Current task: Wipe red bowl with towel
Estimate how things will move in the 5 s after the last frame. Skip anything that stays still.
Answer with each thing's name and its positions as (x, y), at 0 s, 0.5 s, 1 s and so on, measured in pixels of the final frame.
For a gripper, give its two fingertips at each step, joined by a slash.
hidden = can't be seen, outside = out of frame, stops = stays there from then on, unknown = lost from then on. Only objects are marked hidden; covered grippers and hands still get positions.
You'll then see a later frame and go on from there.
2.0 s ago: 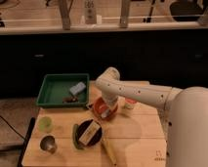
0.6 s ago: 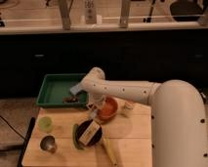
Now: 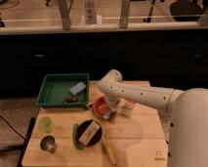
small grey towel: (108, 115) (105, 107) (98, 107) (99, 114) (102, 111) (104, 107) stops
robot's right gripper: (113, 111)/(112, 110) (111, 102)/(110, 102) (102, 102)/(101, 101) (103, 110)/(102, 110) (114, 111)/(113, 110) (111, 104)/(111, 103) (110, 102)/(109, 101) stops

